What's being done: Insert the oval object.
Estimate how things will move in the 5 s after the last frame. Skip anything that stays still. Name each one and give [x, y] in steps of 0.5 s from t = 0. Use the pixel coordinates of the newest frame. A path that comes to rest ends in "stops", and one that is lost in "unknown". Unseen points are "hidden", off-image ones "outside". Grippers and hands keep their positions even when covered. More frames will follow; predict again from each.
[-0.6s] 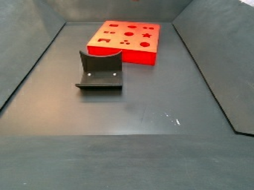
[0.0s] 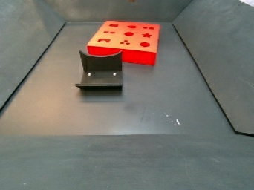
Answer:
brown oval peg: [132, 1] [125, 1] [120, 0] hidden [122, 1] [125, 3] [128, 5] [128, 4] [127, 2] [128, 6] [129, 9]

